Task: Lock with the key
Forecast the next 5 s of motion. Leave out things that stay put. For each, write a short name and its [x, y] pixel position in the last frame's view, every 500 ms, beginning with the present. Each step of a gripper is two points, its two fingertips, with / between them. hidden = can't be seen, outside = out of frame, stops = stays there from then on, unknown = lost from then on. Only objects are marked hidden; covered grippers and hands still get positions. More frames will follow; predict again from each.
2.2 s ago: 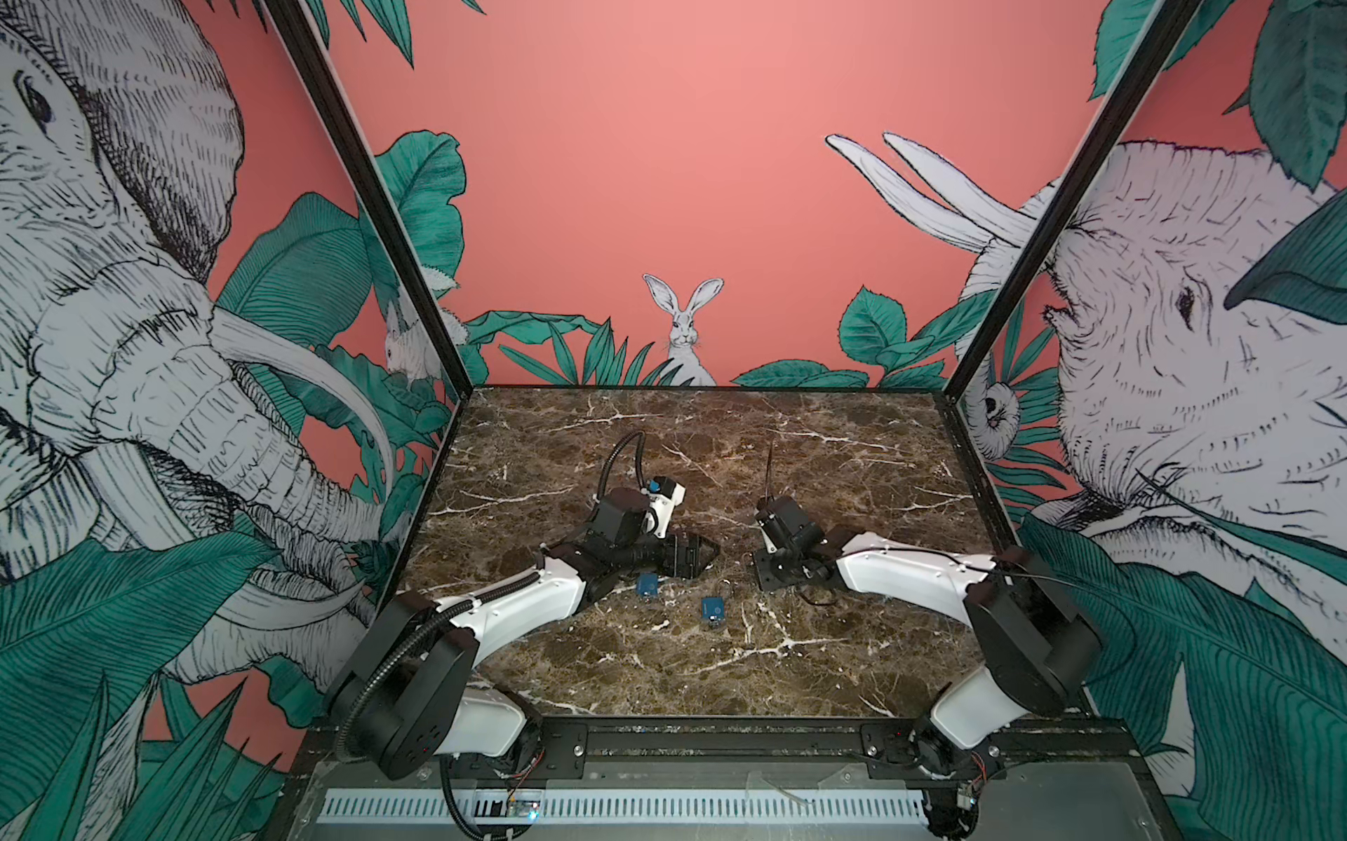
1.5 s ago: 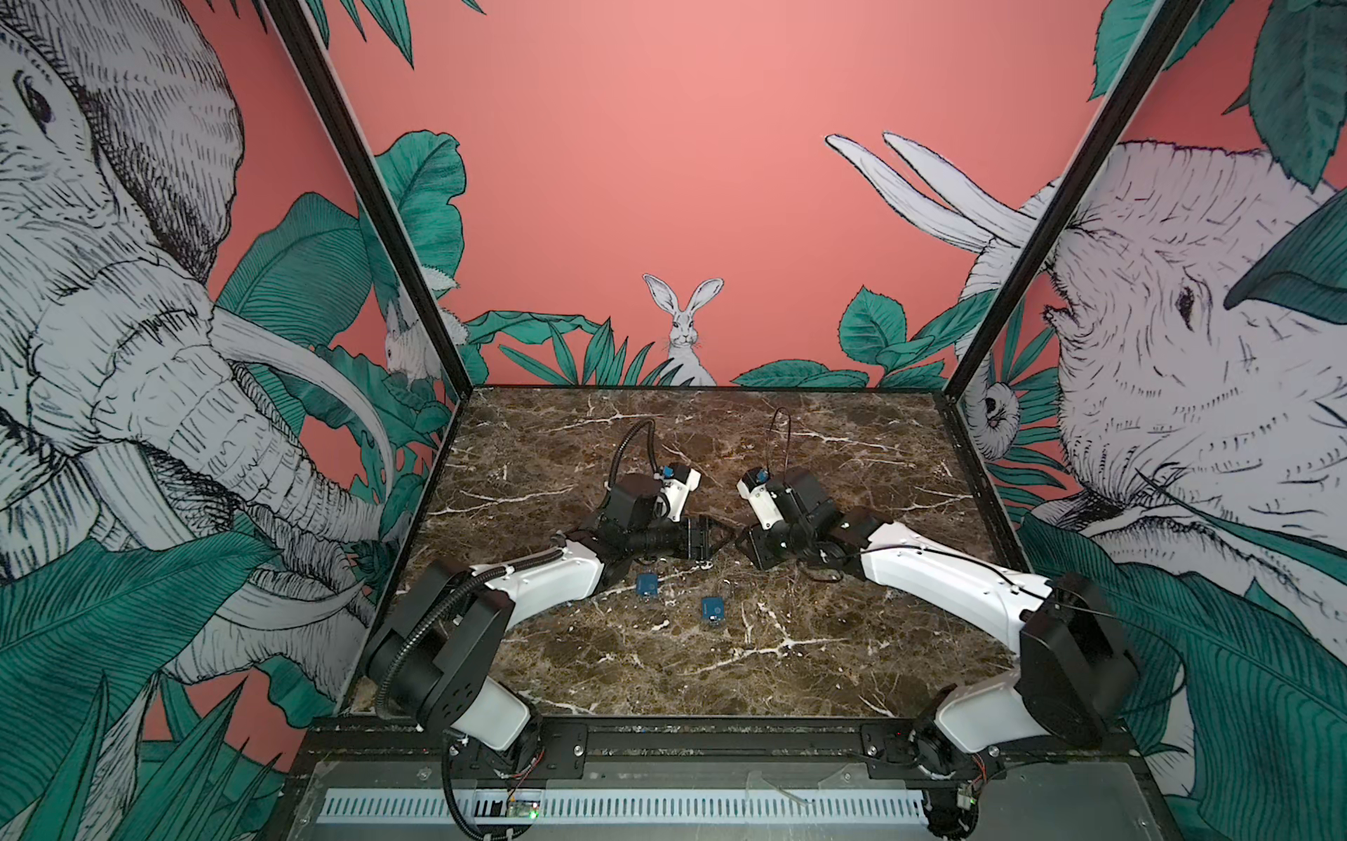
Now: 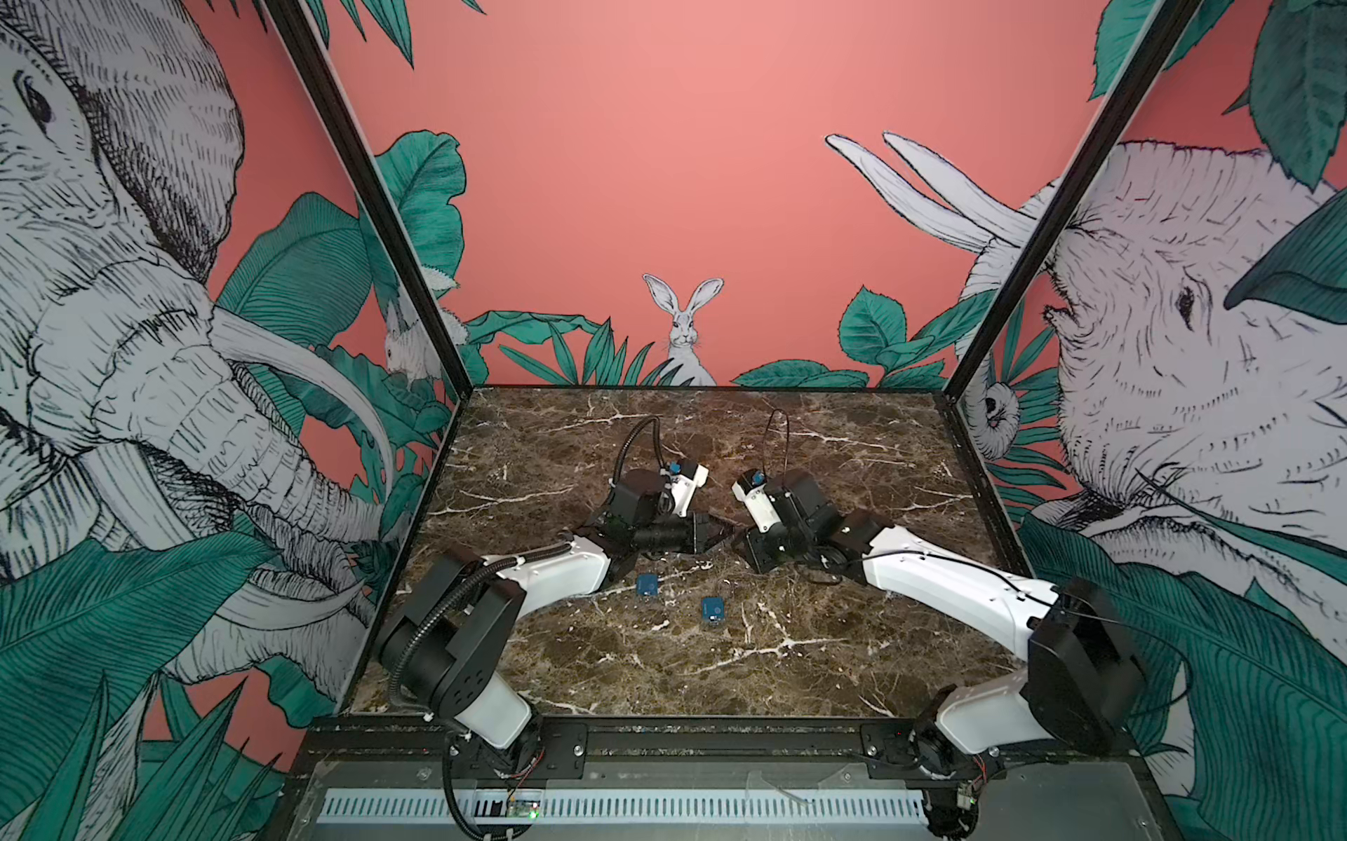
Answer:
left gripper: [735, 526]/[735, 530] [713, 512]/[713, 518] [702, 481]/[702, 488] [713, 483]/[713, 490] [721, 484]/[721, 490] [726, 485]/[726, 491] [728, 480]/[728, 486] [728, 477]/[728, 484] [730, 499]/[730, 505] [733, 505]/[733, 511] [747, 511]/[747, 517]
right gripper: [735, 540]/[737, 549] [752, 536]/[754, 543] [736, 526]/[736, 533] [731, 516]/[731, 522] [735, 508]/[735, 514] [739, 504]/[739, 511] [743, 502]/[743, 509] [756, 512]/[756, 518] [756, 533]/[756, 540] [760, 525]/[760, 532] [758, 519]/[758, 526]

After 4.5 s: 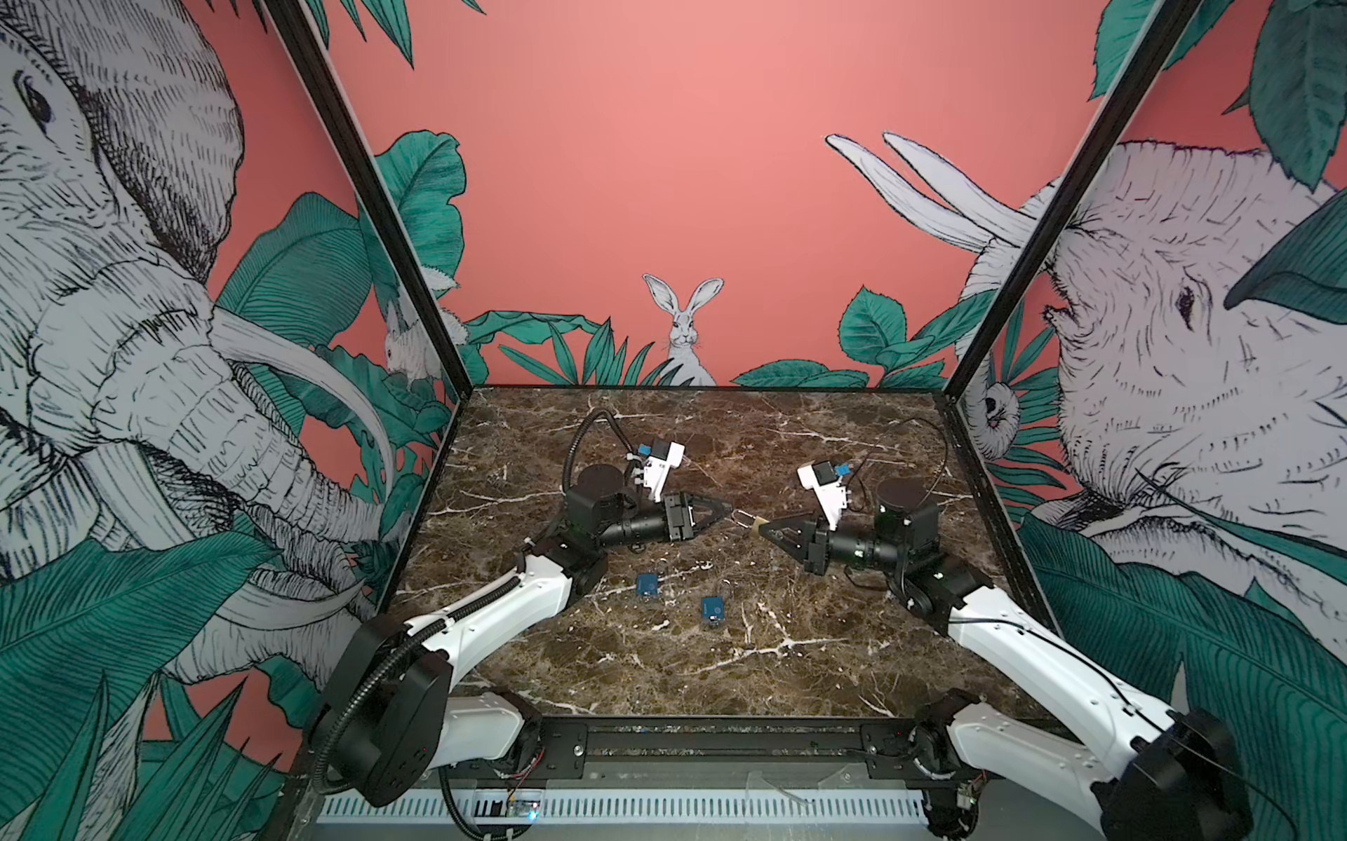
brass padlock: [754, 526] [754, 520] [754, 519] [755, 518] [754, 517] [750, 517] [747, 516] [746, 508] [746, 501] stops
right gripper: [760, 526]/[760, 532] [758, 520]/[758, 526] [760, 519]/[760, 525] [763, 518]/[763, 524] [763, 517]/[763, 523] [760, 516]/[760, 522] [757, 514]/[757, 520] [755, 507]/[755, 513] [753, 500]/[753, 506] stops

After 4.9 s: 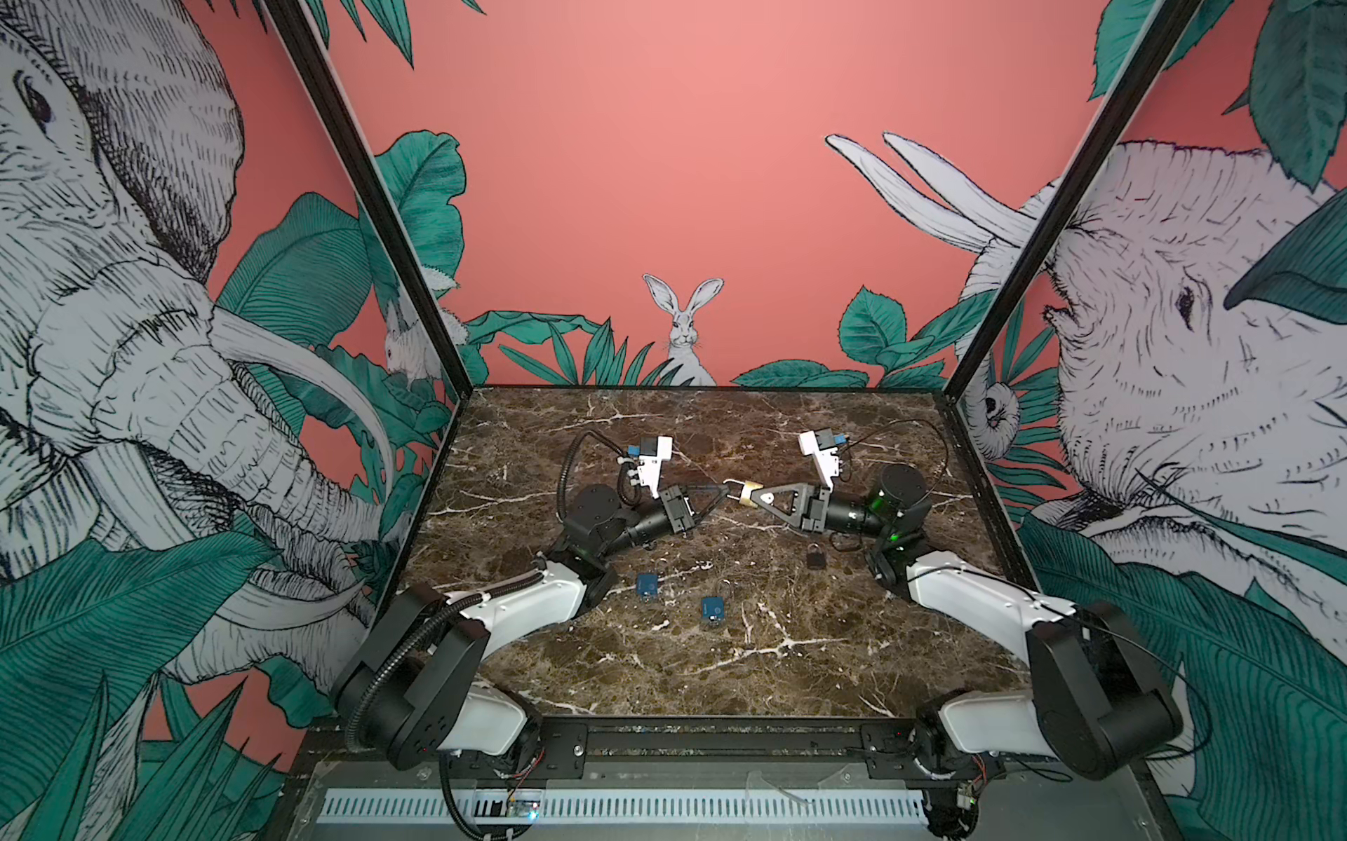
brass padlock: [745, 492] [743, 489] [736, 483] [739, 489] [763, 509] [785, 511] stops
left gripper: [726, 488]/[728, 494] [724, 485]/[726, 492] [721, 482]/[724, 488] [723, 484]/[724, 490] [731, 493]/[731, 499] [746, 491]/[746, 497] [771, 491]/[771, 500] [783, 498]/[783, 507] stops
right gripper: [751, 492]/[751, 498] [749, 487]/[749, 494] [743, 481]/[743, 488] [746, 487]/[746, 493] [770, 508]/[770, 514] [794, 511]/[794, 517] [792, 511]/[792, 517] [791, 510]/[791, 516] [794, 507]/[793, 514] [798, 502]/[797, 512] [801, 498]/[800, 511]

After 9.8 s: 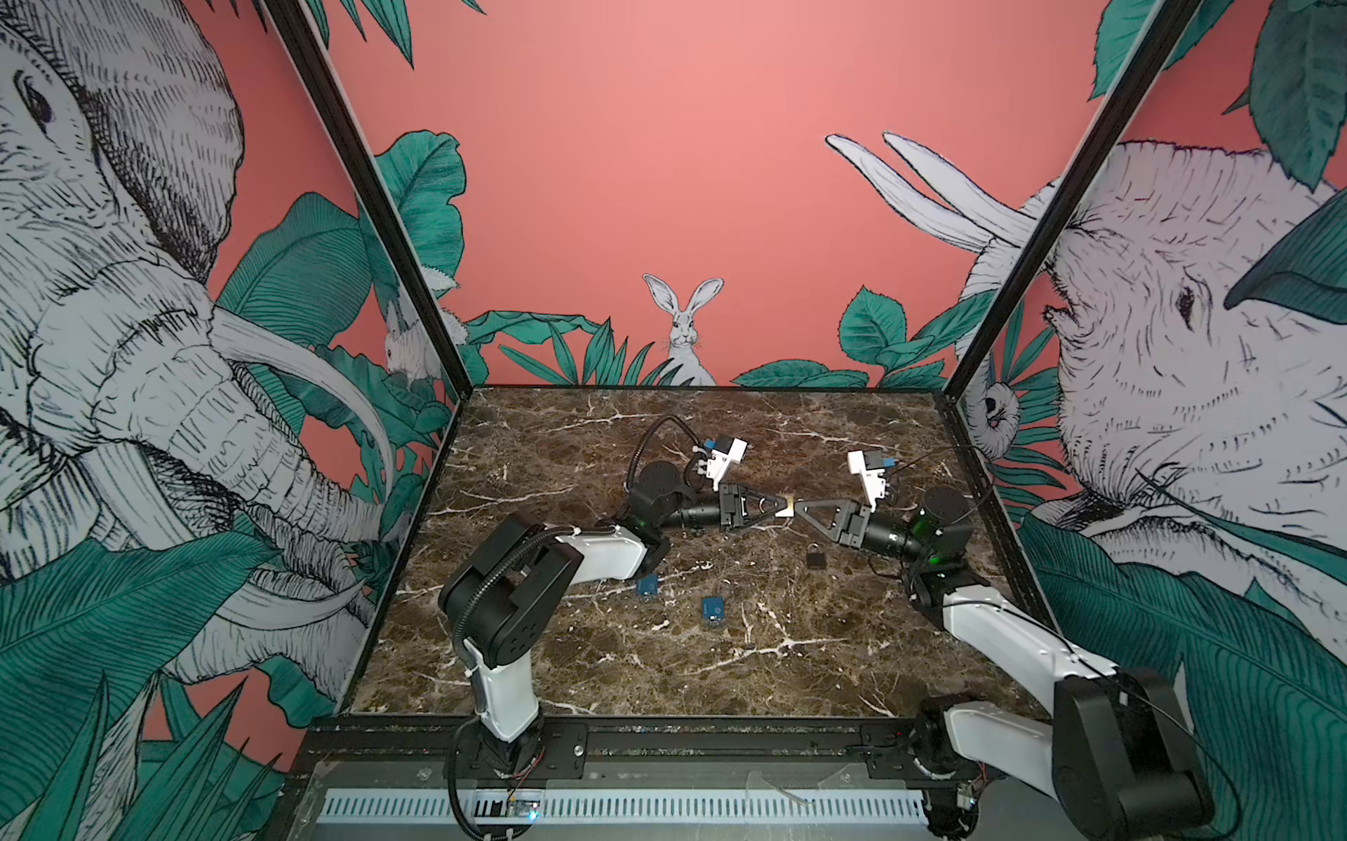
brass padlock: [781, 507] [781, 507] [783, 513] [785, 515] [786, 518] [785, 520] [772, 522] [759, 524] [753, 531] [759, 546] [764, 561]
left gripper: [779, 502]/[779, 509] [779, 502]/[779, 509] [781, 509]/[781, 515] [782, 511]/[782, 517] [782, 513]/[782, 520] [781, 515]/[781, 522] [771, 517]/[770, 523] [761, 518]/[760, 525] [757, 525]/[755, 531] [763, 541]/[758, 546] [768, 557]/[762, 561]
right gripper: [796, 505]/[796, 509] [796, 505]/[796, 509] [802, 502]/[802, 511] [803, 508]/[802, 516] [803, 513]/[802, 521] [804, 519]/[802, 528] [802, 528]/[801, 538] [801, 537]/[800, 549] [801, 543]/[800, 556] stops

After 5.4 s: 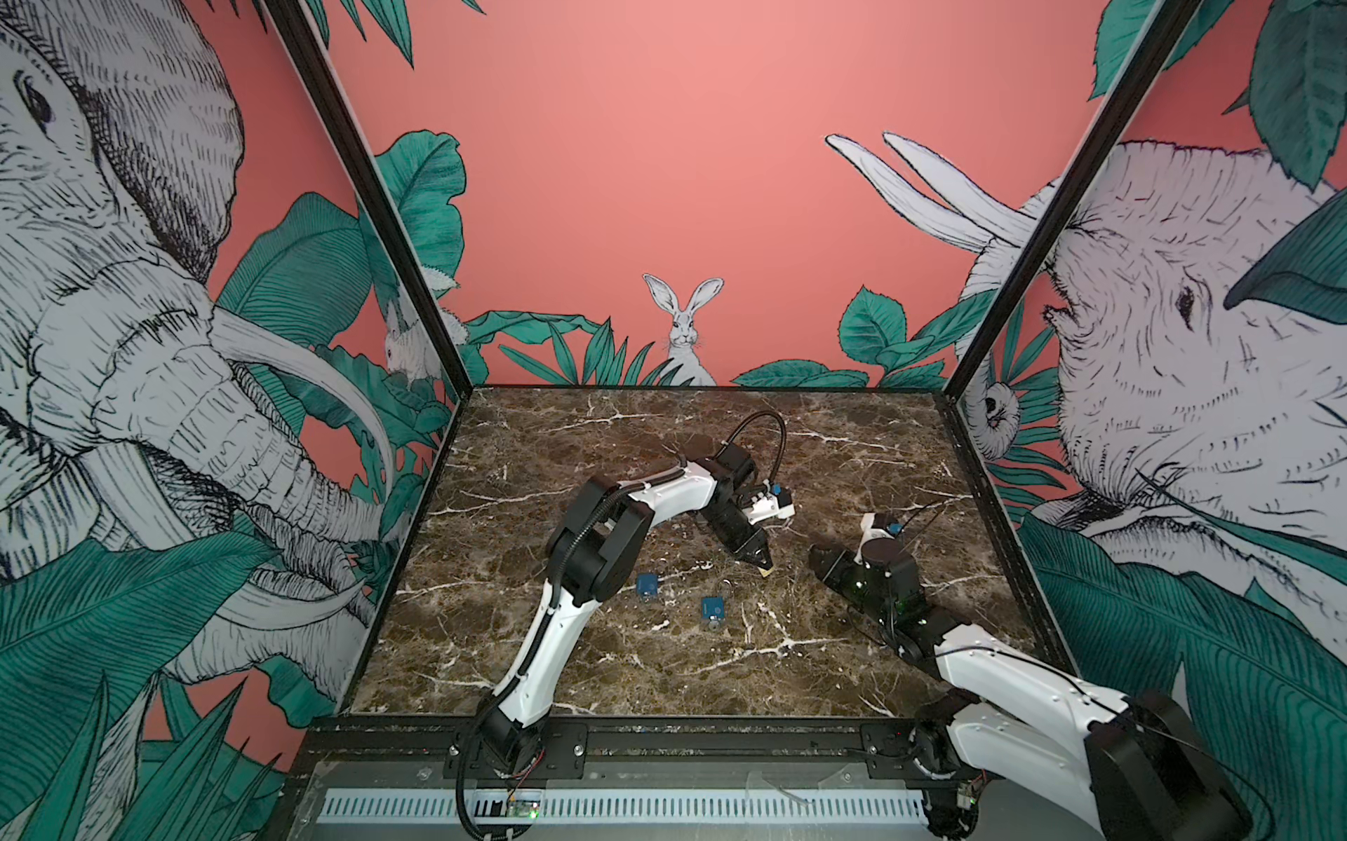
blue padlock: [711, 610] [711, 610] [711, 610] [711, 610] [711, 610] hidden hidden hidden [728, 584] [724, 577] [718, 568]
left gripper: [772, 563]/[766, 568] [775, 532]/[764, 538] [737, 492]/[718, 519] [688, 535]/[671, 573] [676, 549]/[663, 588] [671, 553]/[660, 591] [670, 553]/[660, 591] [679, 553]/[671, 584] [699, 553]/[695, 565] [710, 549]/[708, 557] [718, 545]/[716, 555]
right gripper: [812, 547]/[808, 563] [810, 547]/[806, 563] [770, 549]/[772, 576] [713, 582]/[724, 613] [701, 594]/[714, 625] [699, 602]/[710, 629] [699, 606]/[707, 629] [705, 600]/[712, 620] [719, 585]/[724, 600] [720, 575]/[722, 587] [714, 568]/[714, 580]

